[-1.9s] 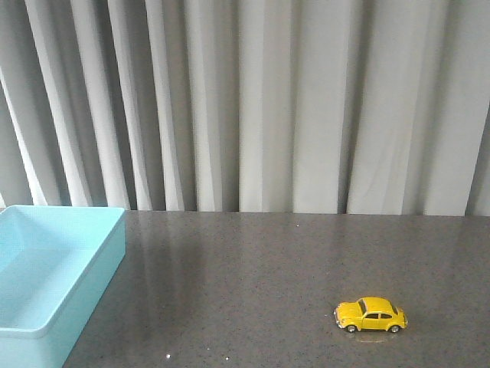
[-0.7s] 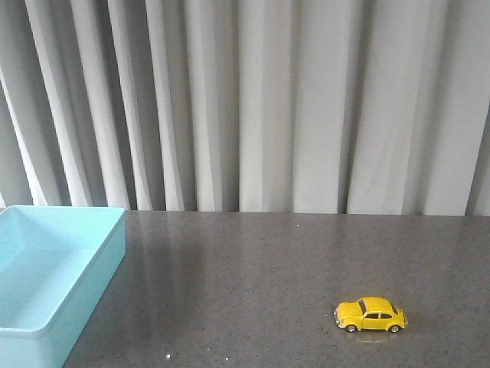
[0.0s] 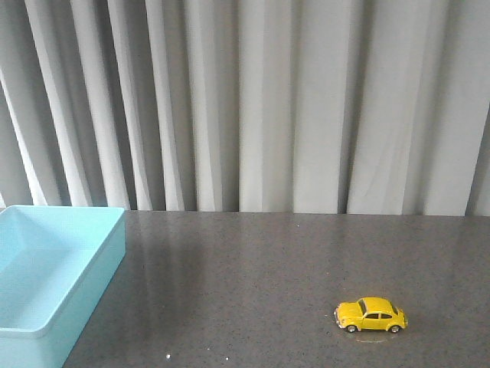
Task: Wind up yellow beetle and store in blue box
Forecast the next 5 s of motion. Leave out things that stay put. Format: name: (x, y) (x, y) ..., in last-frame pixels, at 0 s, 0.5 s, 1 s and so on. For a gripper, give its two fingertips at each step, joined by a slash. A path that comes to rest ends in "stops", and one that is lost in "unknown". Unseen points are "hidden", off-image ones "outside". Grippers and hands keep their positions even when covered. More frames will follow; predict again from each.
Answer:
yellow toy beetle car: (371, 315) (371, 315) (371, 315) (371, 315) (371, 315) (369, 315) (364, 315) (360, 316) (387, 316) (437, 316) (444, 317)
robot's right gripper: outside outside outside outside (463, 336)/outside (385, 289)/(424, 289) (358, 295)/(392, 297) (353, 308)/(386, 310) (367, 309)/(400, 312) (451, 311)/(486, 317) (463, 280)/outside

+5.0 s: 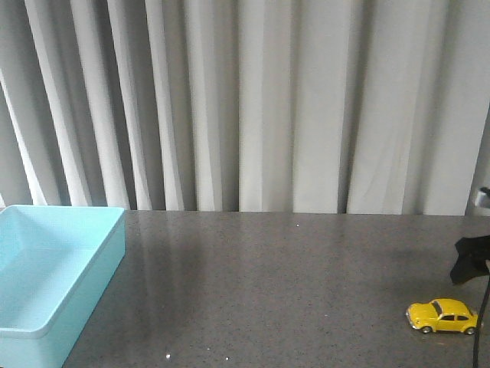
yellow toy beetle car: (443, 317) (259, 310) (163, 316) (148, 317) (148, 317) (148, 317) (148, 317) (148, 317) (143, 317) (108, 268) (51, 262)
robot's left gripper: outside outside outside outside/(10, 346) (46, 286)/(74, 309) (109, 282)/(121, 311) (144, 290)/(148, 320) (150, 306)/(153, 333) (150, 313)/(152, 333) (138, 262)/(146, 279) (26, 229)/(48, 237)
robot's right gripper: (463, 279)/outside (420, 239)/(458, 241) (428, 355)/(470, 353) outside stops

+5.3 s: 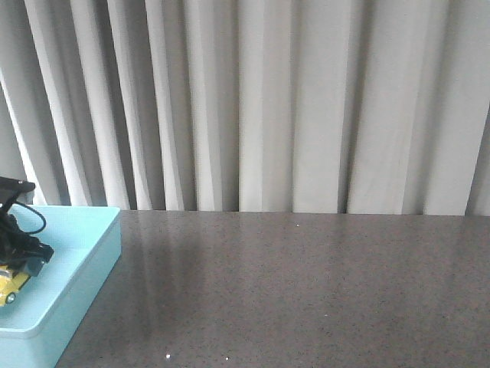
yellow toy beetle car: (10, 282) (22, 303) stops
robot's left gripper: (10, 267)/(33, 270) (18, 292)/(40, 295) (14, 292)/(42, 295) (17, 293)/(44, 296) outside/(18, 288) outside outside outside outside outside outside

